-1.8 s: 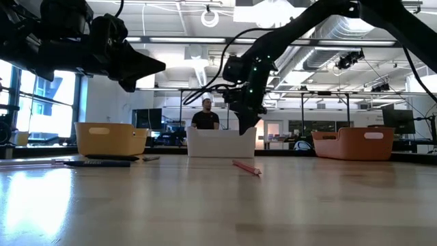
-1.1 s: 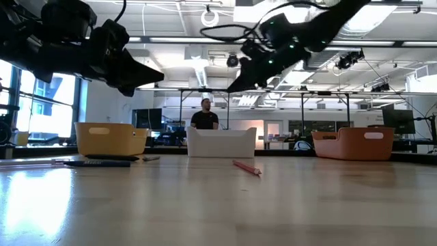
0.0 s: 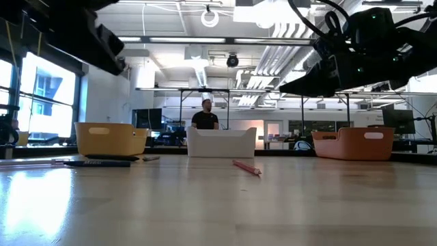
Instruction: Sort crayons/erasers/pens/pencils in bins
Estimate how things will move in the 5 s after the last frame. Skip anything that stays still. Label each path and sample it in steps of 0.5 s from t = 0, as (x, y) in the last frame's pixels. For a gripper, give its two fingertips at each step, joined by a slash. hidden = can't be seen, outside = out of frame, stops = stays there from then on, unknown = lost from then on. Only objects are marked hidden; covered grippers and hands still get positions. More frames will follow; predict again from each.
dark blue marker pen: (98, 163) (98, 163) (98, 163) (98, 163) (97, 163) (97, 164) (104, 158) (116, 142) (127, 115) hidden hidden
robot's left gripper: (126, 78)/(126, 78) (80, 82)/(80, 82) (29, 112)/(22, 112) (105, 127)/(92, 130) (109, 154)/(99, 159) (100, 169)/(93, 172) (99, 168)/(98, 169) (120, 146)/(119, 146) (129, 108)/(128, 109) (126, 112)/(126, 112) (120, 125)/(120, 126)

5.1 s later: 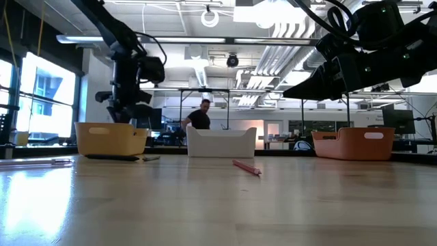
robot's left gripper: (118, 129)/(118, 130) (117, 135)/(118, 136) (119, 126)/(122, 127) (146, 85)/(146, 85) (126, 64)/(126, 64) (83, 89)/(83, 89) (21, 160)/(21, 160) (32, 169)/(28, 172) (29, 177)/(27, 177) (43, 167)/(43, 167) (83, 144)/(83, 144)
robot's right gripper: (283, 96)/(283, 96) (283, 96)/(283, 96) (283, 96)/(283, 96) (283, 97)/(283, 97) (285, 103)/(285, 103) (286, 104)/(286, 104) (289, 101)/(289, 101) stops

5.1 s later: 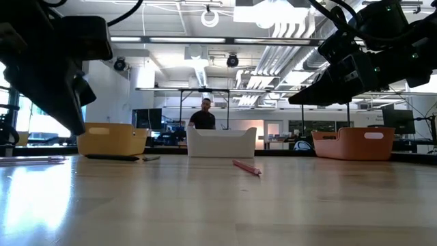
translucent purple pen: (31, 160) (31, 160) (31, 160) (39, 156) (79, 129) (153, 74) (201, 35) (207, 25) (207, 24) (209, 25) (211, 26)
robot's left gripper: (91, 140)/(91, 140) (66, 143)/(66, 143) (59, 160)/(60, 163) (61, 167)/(61, 168) (118, 127)/(119, 127) (186, 48)/(186, 47) outside outside outside outside outside
robot's right gripper: (289, 102)/(289, 102) (288, 100)/(288, 100) (289, 101)/(289, 101) (289, 101)/(289, 101) (290, 105)/(290, 105) (285, 86)/(284, 87) (242, 45)/(241, 55) (208, 29)/(208, 44) (209, 18)/(207, 35) (208, 6)/(207, 25) (202, 2)/(202, 16)

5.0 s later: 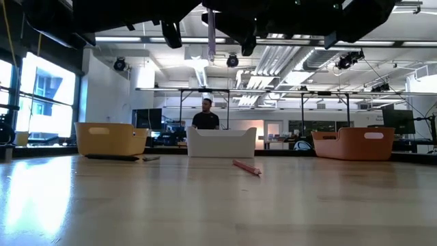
translucent purple pen: (211, 26) (211, 30) (227, 42) (249, 51) hidden hidden hidden hidden hidden hidden hidden
robot's left gripper: outside outside outside (184, 22)/(185, 19) (185, 20)/(185, 20) (185, 19)/(185, 19) (185, 19)/(185, 19) (185, 18)/(185, 18) (185, 29)/(185, 29) (185, 32)/(185, 32) (185, 33)/(185, 33)
robot's right gripper: (202, 2)/(202, 16) (202, 15)/(202, 17) (207, 31)/(207, 33) (268, 63)/(269, 64) (302, 99)/(303, 99) (327, 131)/(327, 130) (333, 143)/(334, 142) (333, 142)/(337, 139) (321, 117)/(322, 116) (297, 110)/(297, 110) (275, 105)/(275, 105)

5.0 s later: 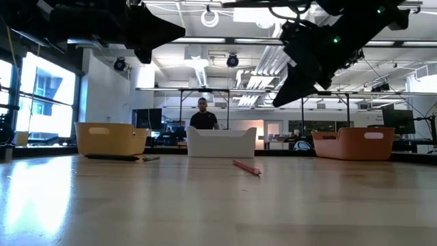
red pencil: (247, 167) (247, 167) (247, 167) (258, 166) (269, 166) (277, 150) (255, 122) (235, 112) (230, 124) (229, 133) hidden
robot's left gripper: (185, 33)/(185, 33) (185, 34)/(185, 34) (185, 34)/(185, 34) (185, 34)/(185, 34) (185, 33)/(185, 33) (178, 26)/(178, 26) (151, 29)/(151, 29) stops
robot's right gripper: (275, 105)/(275, 105) (246, 127)/(250, 126) (242, 160)/(251, 158) (257, 170)/(263, 167) (269, 175)/(269, 174) (269, 147)/(269, 147) (253, 126)/(253, 126) (232, 104)/(232, 104) (225, 123)/(226, 123) (225, 131)/(225, 130) (225, 125)/(228, 123)

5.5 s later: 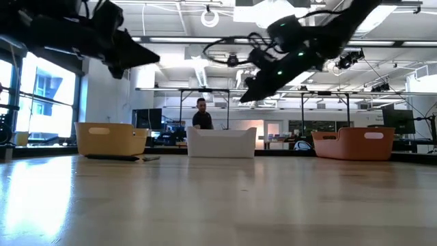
gray crayon: (151, 159) (151, 159) (151, 159) (151, 159) (151, 159) (152, 158) (161, 152) (166, 127) (151, 106) (138, 113) (125, 121)
robot's left gripper: (158, 57)/(158, 57) (159, 101)/(159, 101) (161, 136)/(166, 136) (155, 147)/(161, 148) (154, 149)/(158, 150) (153, 160)/(158, 161) (161, 159)/(161, 159) (182, 127)/(182, 127) (145, 96)/(145, 96) (127, 117)/(127, 117) (126, 119)/(126, 119)
robot's right gripper: (240, 102)/(240, 102) (269, 62)/(269, 62) (273, 51)/(273, 51) (274, 54)/(274, 54) (274, 54)/(274, 54) (274, 54)/(274, 54) (274, 54)/(274, 54) (274, 55)/(274, 55) stops

